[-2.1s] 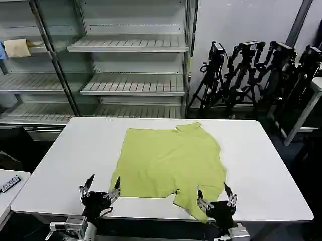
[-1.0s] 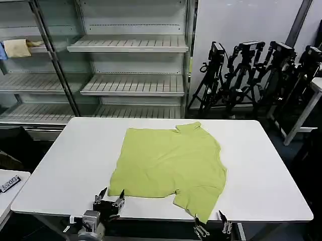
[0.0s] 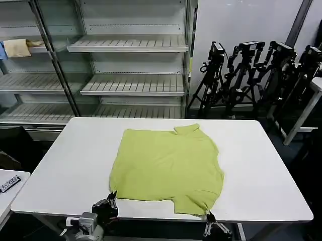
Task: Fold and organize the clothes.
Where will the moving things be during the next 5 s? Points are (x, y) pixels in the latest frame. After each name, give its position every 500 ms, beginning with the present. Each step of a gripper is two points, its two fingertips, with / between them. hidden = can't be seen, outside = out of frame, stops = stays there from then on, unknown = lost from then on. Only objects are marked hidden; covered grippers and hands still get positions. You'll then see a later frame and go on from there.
lime green T-shirt: (170, 167) (169, 163) (168, 159) (167, 157) (167, 155) (166, 154) (166, 154) (166, 154) (166, 154) (165, 155) (164, 158)
robot's left gripper: (115, 191)/(115, 191) (113, 182)/(114, 182) (116, 175)/(116, 175) (117, 168)/(117, 168) (119, 163)/(119, 163) (111, 159)/(127, 163) (109, 161)/(126, 164) (115, 170)/(117, 170) (115, 171)/(115, 171) (115, 172)/(115, 172) (110, 175)/(111, 175)
robot's right gripper: (209, 198)/(209, 198) (213, 182)/(213, 182) (208, 169)/(208, 169) (203, 157)/(203, 157) (201, 149)/(201, 149) (192, 151)/(208, 147) (196, 158)/(214, 153) (208, 171)/(225, 169) (216, 174)/(216, 174) (215, 175)/(215, 175) (219, 179)/(219, 179)

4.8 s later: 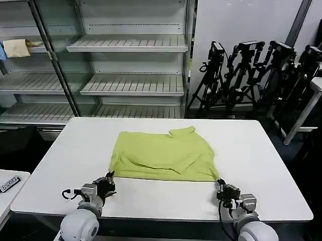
lime green T-shirt: (164, 156) (163, 162) (162, 169) (163, 174) stops
robot's left gripper: (112, 174)/(112, 174) (107, 180)/(108, 180) (104, 190)/(104, 190) (94, 193)/(113, 196) (90, 188)/(110, 192) (88, 176)/(107, 179) (90, 157)/(108, 159) (97, 147)/(114, 149) (105, 145)/(121, 146) (112, 148)/(120, 149) (117, 150)/(117, 150)
robot's right gripper: (218, 176)/(218, 176) (220, 184)/(220, 184) (222, 192)/(222, 192) (213, 199)/(232, 194) (217, 190)/(237, 184) (217, 169)/(236, 164) (206, 147)/(224, 144) (196, 139)/(212, 137) (187, 137)/(201, 135) (185, 137)/(193, 136) (186, 139)/(186, 139)

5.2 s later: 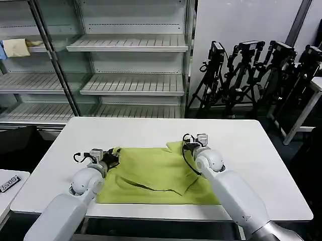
lime green T-shirt: (162, 175) (160, 174) (160, 174) (160, 174) (160, 178) (160, 182) (160, 182) (160, 182) (161, 182) (159, 182) (149, 180)
robot's left gripper: (117, 150)/(117, 150) (116, 149)/(116, 149) (114, 146)/(114, 146) (111, 150)/(111, 150) (112, 160)/(113, 160) (106, 165)/(120, 169) (102, 165)/(120, 169) (102, 170)/(120, 170) (114, 176)/(115, 176) (114, 178)/(114, 177) (90, 170)/(90, 170)
robot's right gripper: (186, 140)/(186, 140) (187, 136)/(187, 136) (189, 132)/(189, 132) (198, 138)/(198, 138) (200, 157)/(200, 157) (192, 168)/(208, 165) (195, 168)/(212, 165) (196, 173)/(214, 170) stops

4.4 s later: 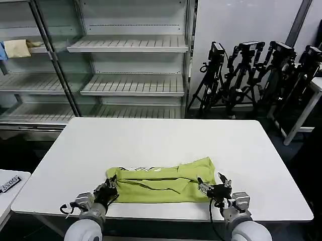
lime green T-shirt: (161, 183) (151, 181) (140, 179) (139, 177) (149, 177) (153, 178) stops
robot's left gripper: (115, 178)/(115, 178) (97, 172)/(98, 172) (80, 160)/(80, 160) (112, 153)/(112, 153) (142, 156)/(142, 156) (158, 159)/(159, 159) (159, 163)/(171, 157) (149, 161)/(162, 155) (121, 169)/(134, 163) (124, 171)/(136, 165) (136, 169)/(137, 169)

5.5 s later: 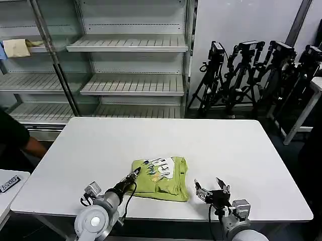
lime green T-shirt: (158, 179) (154, 179) (134, 175) (64, 159) (78, 169) (120, 167) (149, 166) (158, 166) stops
robot's left gripper: (138, 170)/(138, 169) (137, 166)/(137, 166) (117, 161)/(117, 161) (57, 137)/(57, 137) (101, 163)/(102, 163) (148, 165)/(148, 165) (168, 154)/(185, 158) (168, 145)/(184, 146) (115, 147)/(134, 148) (100, 154)/(120, 156) (99, 155)/(120, 157)
robot's right gripper: (195, 178)/(213, 176) (195, 177)/(213, 175) (194, 175)/(212, 173) (190, 173)/(208, 171) (193, 176)/(211, 174) (194, 177)/(212, 175) (199, 175)/(216, 174) (200, 167)/(218, 165) (198, 161)/(218, 158) stops

